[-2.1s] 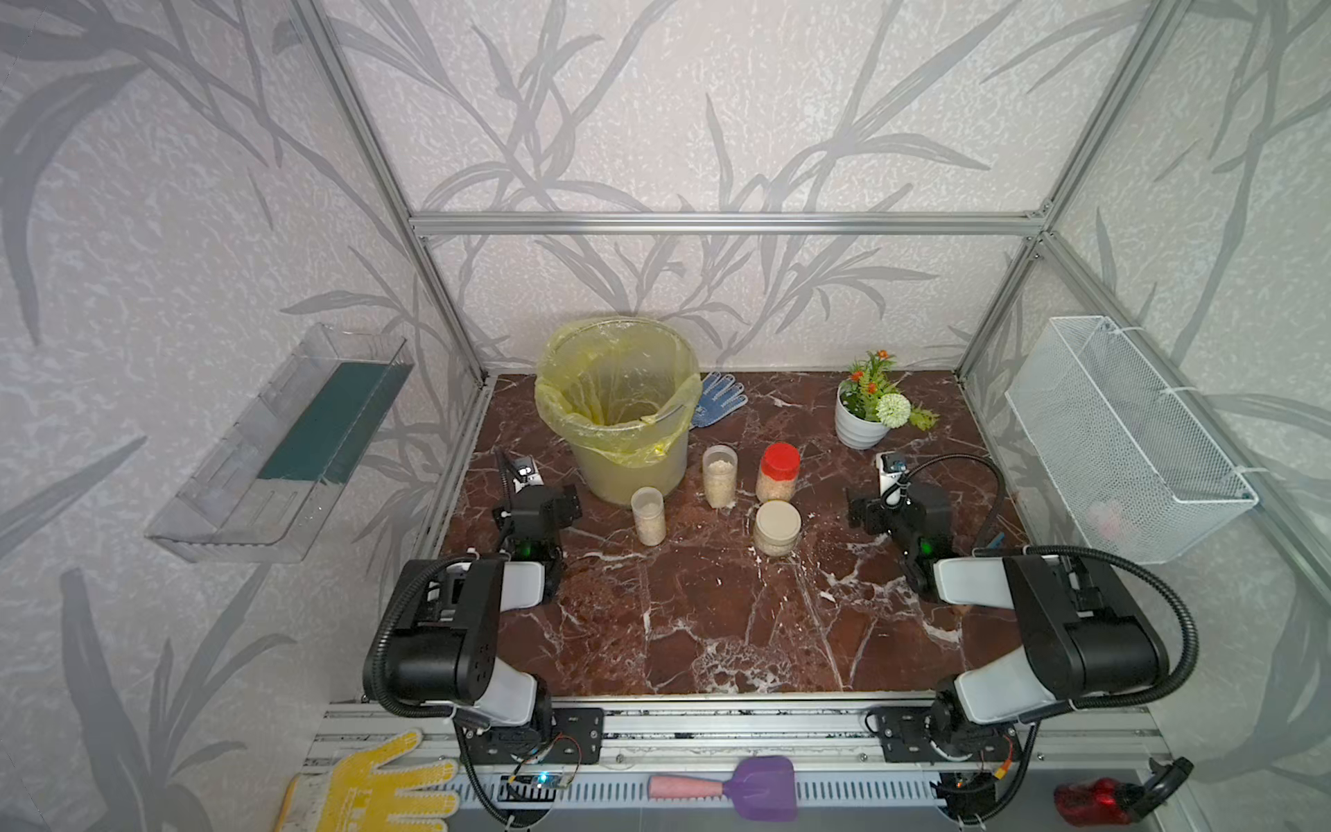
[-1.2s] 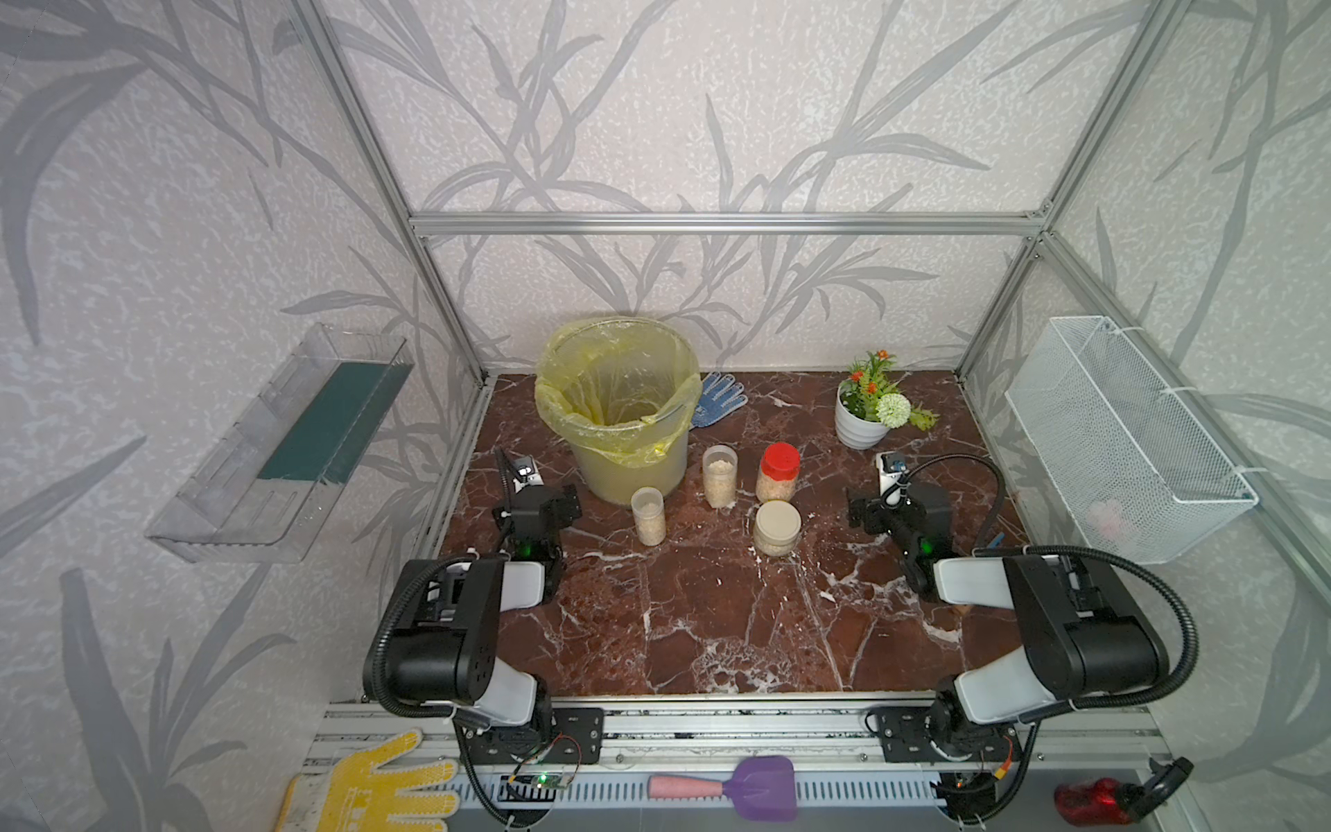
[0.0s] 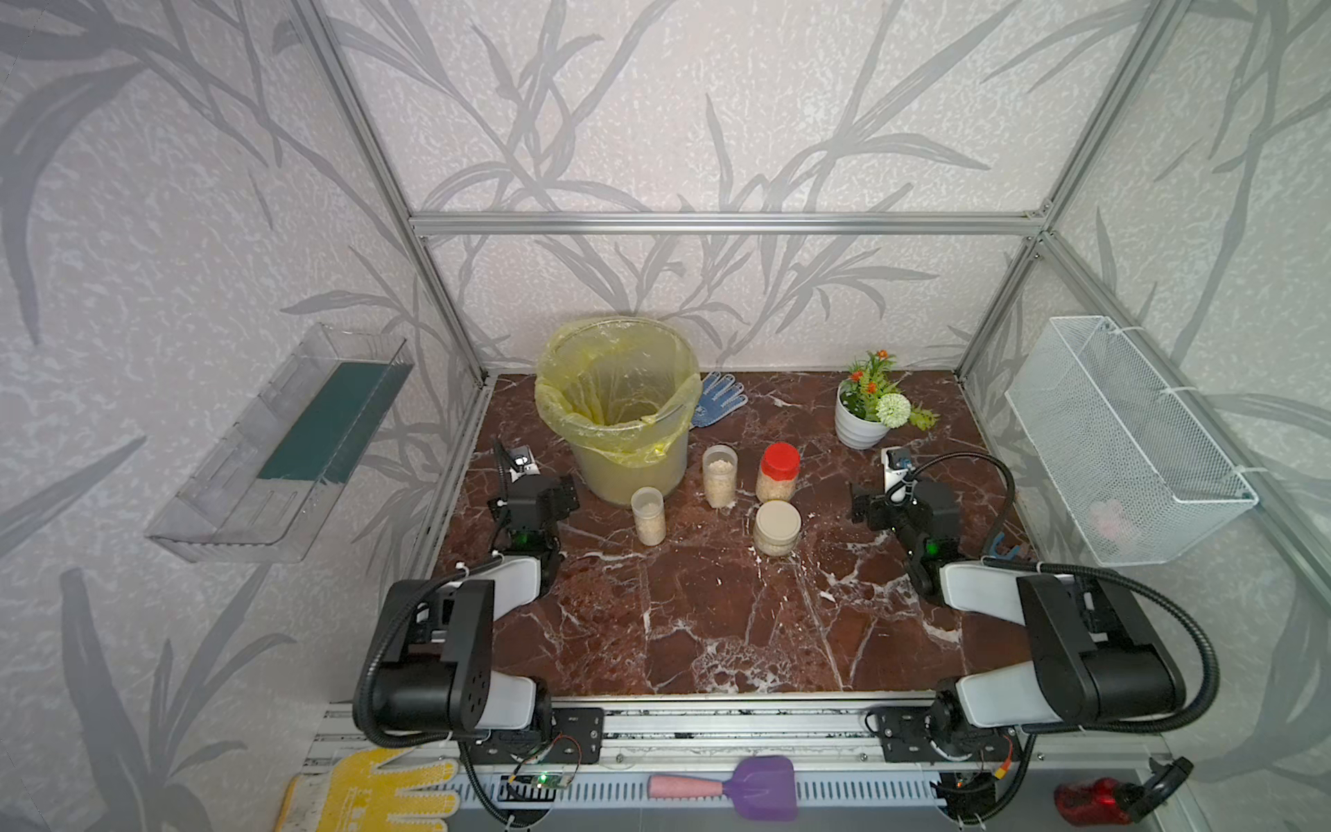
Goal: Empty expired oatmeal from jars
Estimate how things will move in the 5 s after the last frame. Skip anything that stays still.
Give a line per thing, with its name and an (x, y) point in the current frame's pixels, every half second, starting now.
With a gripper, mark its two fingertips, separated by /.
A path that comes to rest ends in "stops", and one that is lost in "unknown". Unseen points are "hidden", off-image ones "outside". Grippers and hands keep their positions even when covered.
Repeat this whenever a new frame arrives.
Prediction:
robot's left gripper: (507, 490)/(559, 476) (475, 512)/(525, 477) (490, 544)/(535, 505) (542, 546)/(583, 519) (581, 544)/(624, 529) (607, 542)/(655, 539) (624, 536)/(671, 542) (652, 530)/(697, 552) (695, 532)/(733, 572) (750, 526)/(779, 573) (767, 522)/(795, 570)
robot's right gripper: (853, 480)/(900, 472) (864, 459)/(914, 451) (812, 507)/(856, 491) (781, 536)/(826, 520) (762, 536)/(807, 520) (748, 528)/(793, 511) (754, 526)/(789, 514) (758, 529)/(793, 517) (772, 531)/(808, 522) stops

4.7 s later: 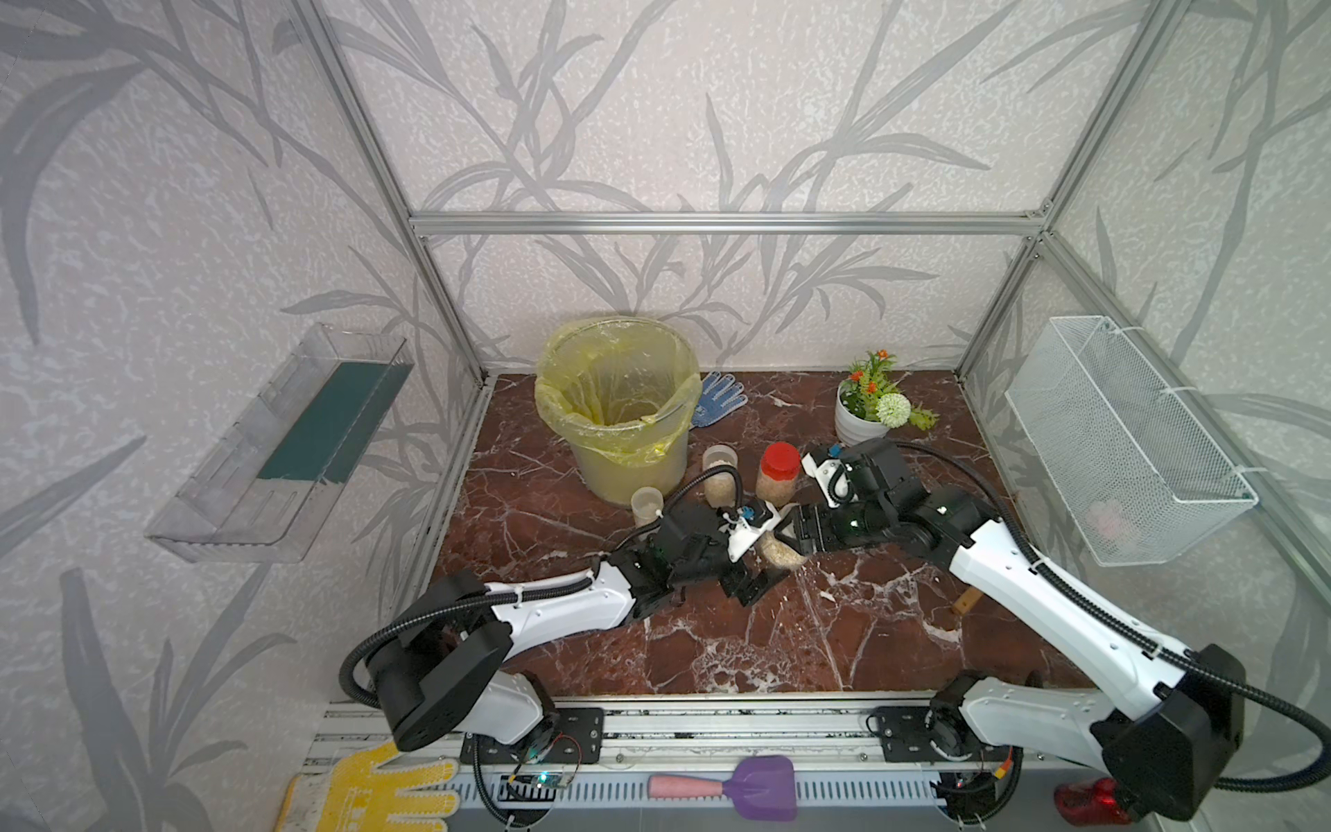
wide glass oatmeal jar: (784, 543) (782, 543) (780, 543) (780, 543) (780, 543) (780, 542) (781, 539) (778, 530) (771, 519) stops
beige jar lid: (792, 530) (792, 530) (792, 530) (792, 530) (792, 530) (792, 530) (793, 526) (789, 520) (781, 509) stops
robot's left gripper: (760, 528)/(788, 575) (769, 521)/(796, 569) (768, 522)/(796, 569) (768, 522)/(796, 569) (768, 521)/(796, 569) (768, 521)/(797, 569) (777, 525)/(799, 563) (778, 522)/(800, 562) (760, 510)/(785, 549) (752, 493)/(777, 536) (755, 498)/(779, 541)
robot's right gripper: (778, 530)/(810, 525) (772, 532)/(804, 527) (772, 531)/(803, 527) (772, 530)/(803, 527) (771, 529)/(802, 527) (771, 529)/(801, 526) (773, 524)/(803, 523) (778, 527)/(810, 525) (805, 528)/(837, 529) (816, 495)/(843, 517) (778, 492)/(812, 513)

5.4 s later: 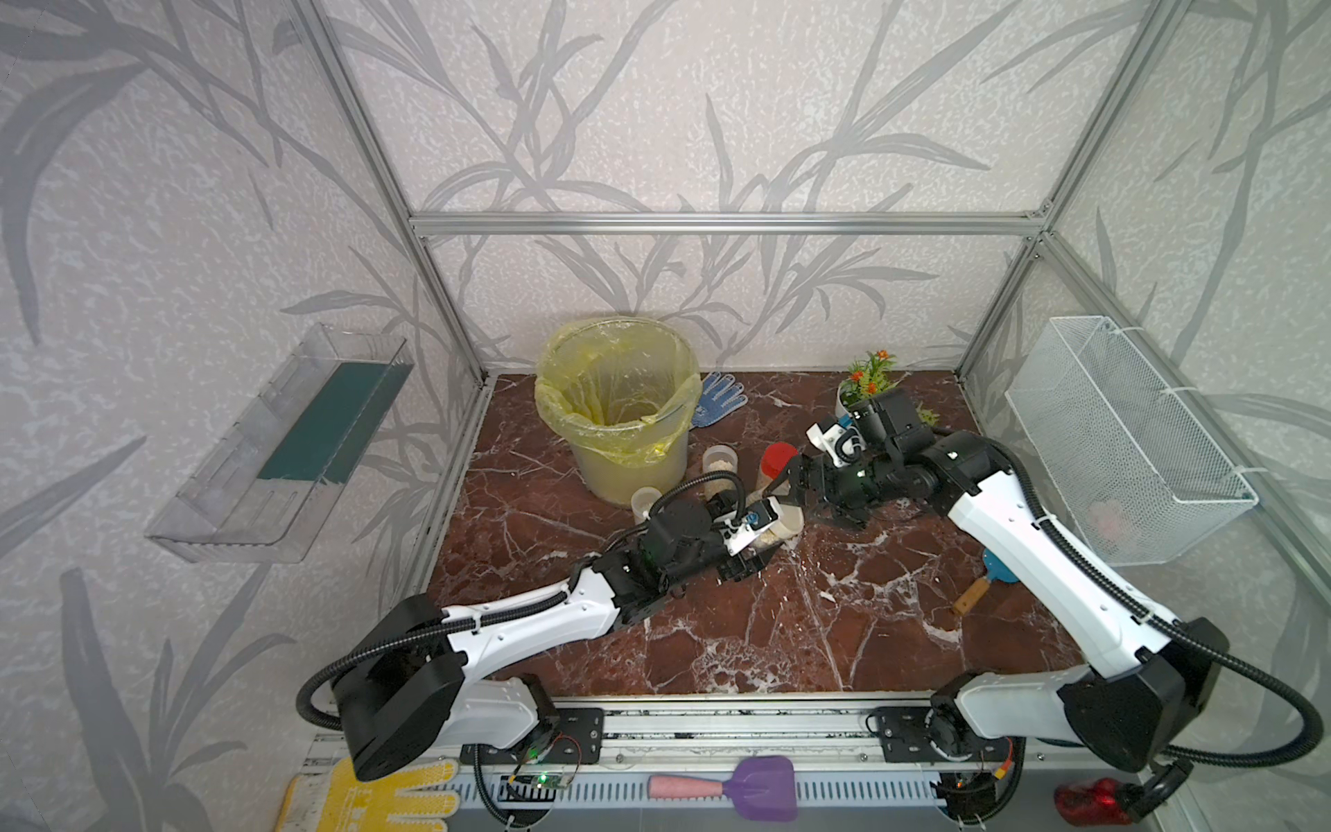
robot's left gripper: (757, 499)/(780, 543) (761, 502)/(784, 547) (770, 515)/(791, 561) (773, 528)/(790, 573) (772, 521)/(790, 566) (769, 505)/(790, 548) (757, 503)/(780, 546) (749, 498)/(774, 540) stops
robot's right gripper: (767, 496)/(804, 513) (766, 503)/(798, 514) (773, 526)/(799, 516) (780, 550)/(785, 511) (787, 555)/(789, 510) (814, 568)/(819, 518) (815, 527)/(838, 495) (788, 491)/(826, 495) (762, 477)/(805, 493) (745, 491)/(790, 504) (744, 495)/(783, 506)

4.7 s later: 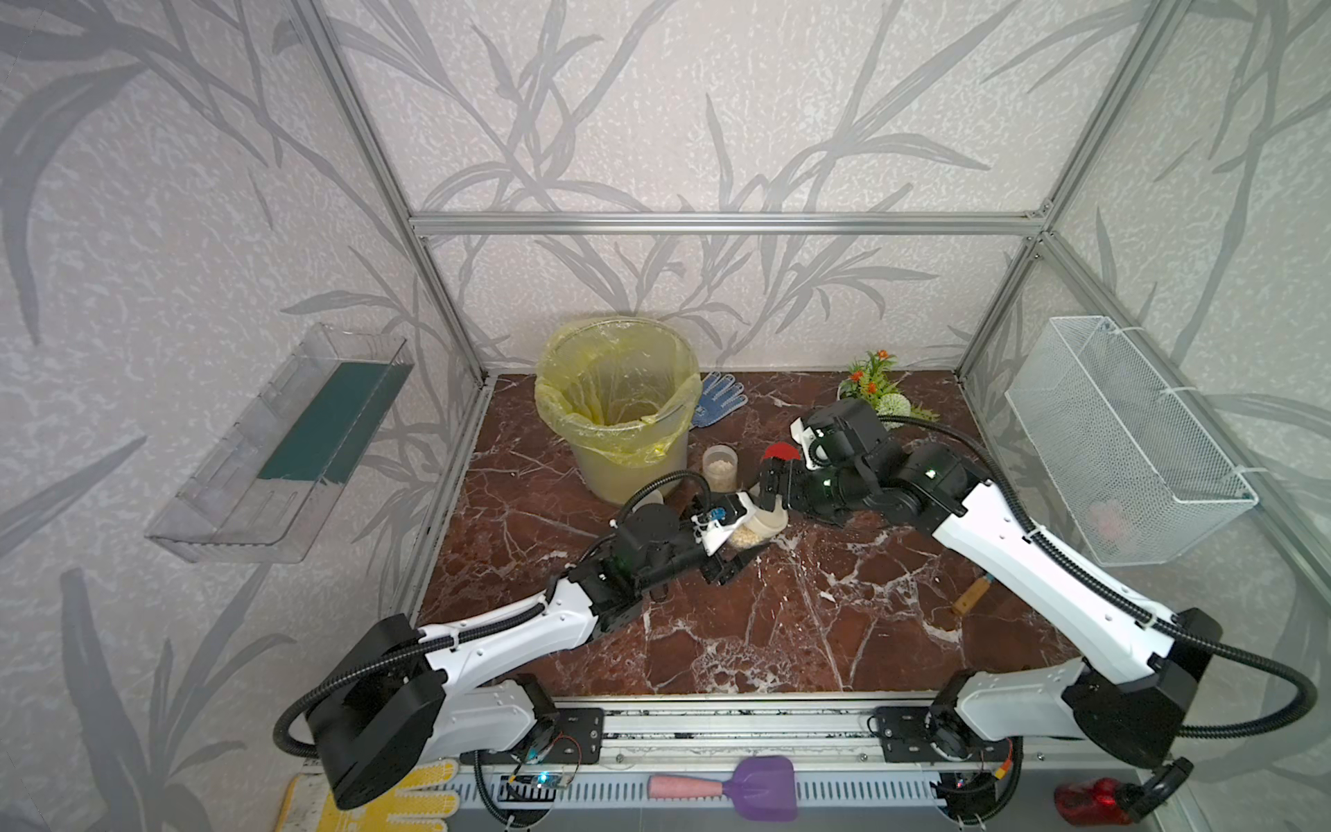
beige jar lid: (767, 508) (768, 514) (770, 525) (774, 534) (775, 531) (777, 530) (770, 520) (763, 510) stops
robot's left gripper: (743, 502)/(768, 545) (744, 504)/(768, 547) (752, 517)/(773, 561) (764, 526)/(781, 573) (764, 525)/(782, 572) (761, 520)/(780, 565) (757, 514)/(778, 558) (749, 504)/(773, 548) (740, 497)/(767, 540) stops
robot's right gripper: (745, 492)/(788, 505) (744, 498)/(779, 506) (750, 531)/(777, 508) (769, 557)/(773, 509) (772, 562)/(770, 506) (782, 563)/(780, 499) (789, 551)/(791, 489) (792, 527)/(812, 478) (776, 500)/(820, 496) (757, 482)/(804, 496) (738, 489)/(787, 502)

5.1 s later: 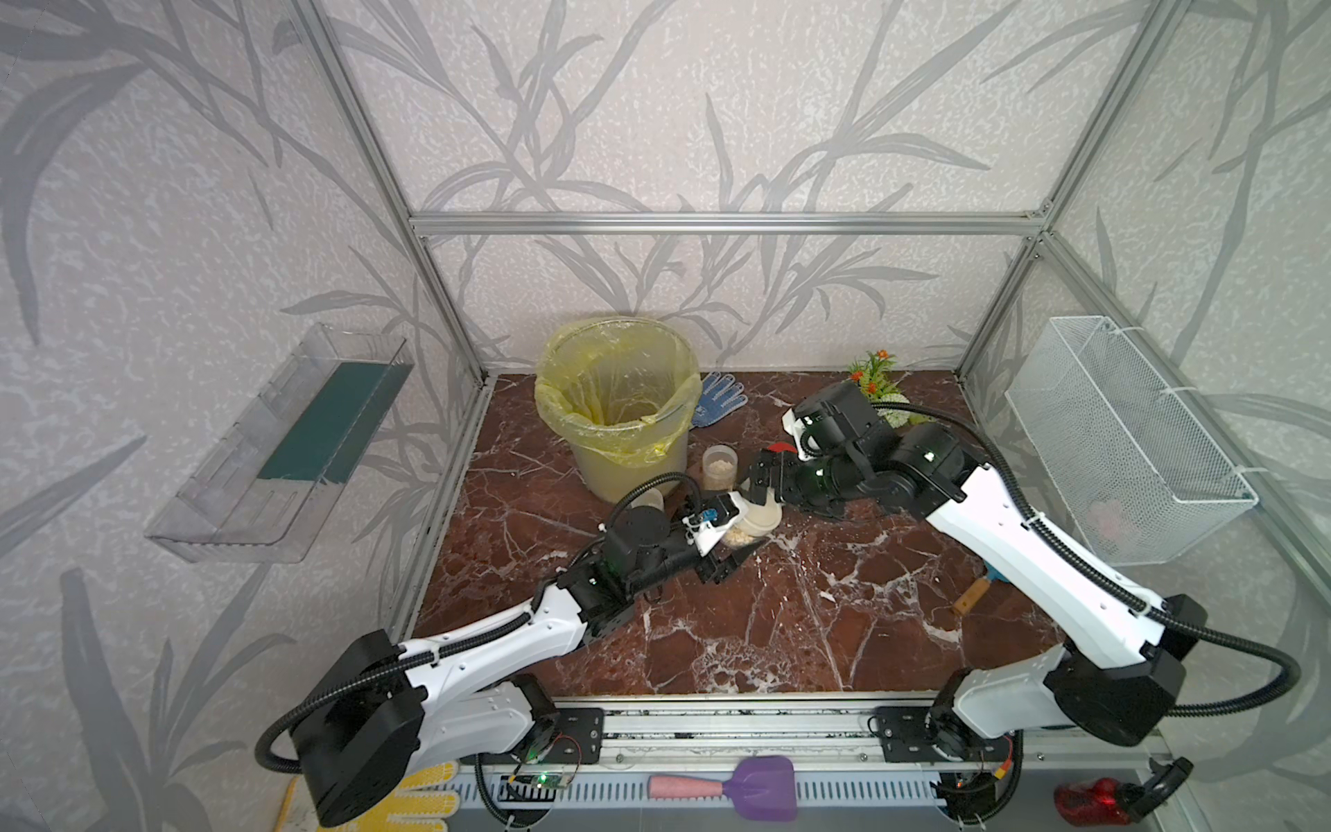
wide glass oatmeal jar: (749, 516) (747, 518) (749, 520) (753, 526) (755, 529) (754, 532) (753, 534) (753, 533) (729, 529) (699, 524) (688, 528)
beige jar lid: (757, 508) (755, 510) (757, 514) (763, 520) (767, 522) (767, 523) (767, 523) (767, 521) (792, 533) (824, 549) (816, 560)
robot's left gripper: (737, 499)/(763, 542) (735, 500)/(761, 543) (738, 502)/(763, 545) (741, 505)/(765, 550) (743, 506)/(767, 551) (748, 512)/(770, 557) (754, 521)/(772, 567) (753, 519)/(772, 565) (730, 499)/(756, 539) (691, 511)/(722, 547) (672, 517)/(705, 550)
robot's right gripper: (737, 488)/(786, 501) (731, 488)/(778, 501) (727, 493)/(768, 504) (731, 505)/(770, 508) (737, 515)/(775, 511) (743, 528)/(775, 511) (748, 545)/(761, 506) (753, 548)/(757, 502) (792, 541)/(800, 497) (800, 556)/(828, 533) (787, 563)/(822, 547)

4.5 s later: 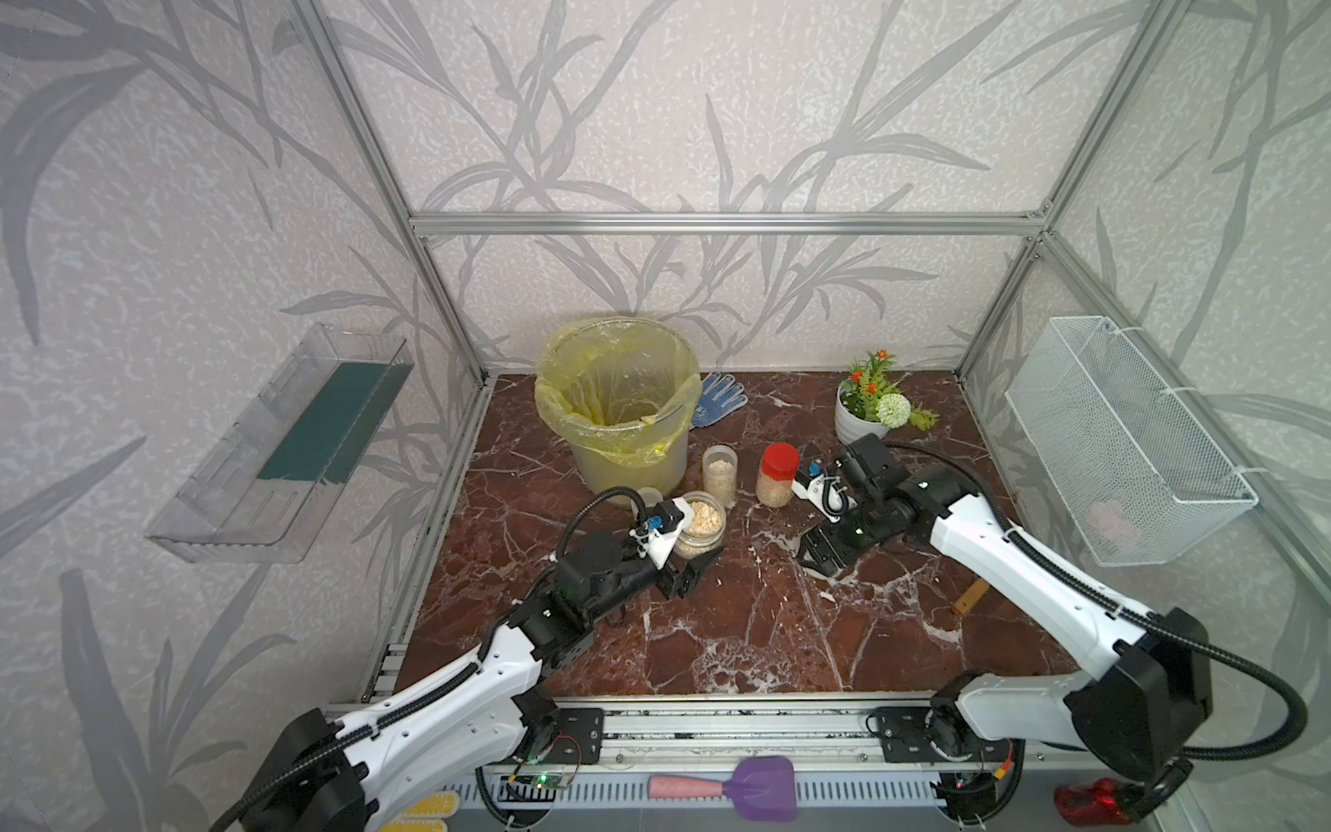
wide glass oatmeal jar: (699, 524) (688, 528) (676, 532) (670, 535) (668, 532) (670, 508) (664, 470) (658, 432) (652, 408) (645, 404) (637, 399)
beige jar lid: (824, 549) (816, 560) (808, 570) stops
robot's left gripper: (691, 511)/(722, 547) (672, 517)/(705, 550) (662, 522)/(697, 553) (657, 522)/(692, 552) (656, 522)/(692, 551) (658, 495)/(696, 525) (664, 452)/(704, 483) (654, 413)/(695, 442) (646, 400)/(685, 427) (637, 393)/(675, 419) (632, 386)/(670, 411)
robot's right gripper: (800, 556)/(828, 533) (787, 563)/(822, 547) (779, 570)/(815, 555) (776, 578)/(818, 561) (778, 554)/(824, 534) (768, 551)/(798, 523) (748, 501)/(773, 464) (706, 444)/(734, 415) (658, 418)/(688, 391) (628, 397)/(659, 371) (618, 387)/(645, 363)

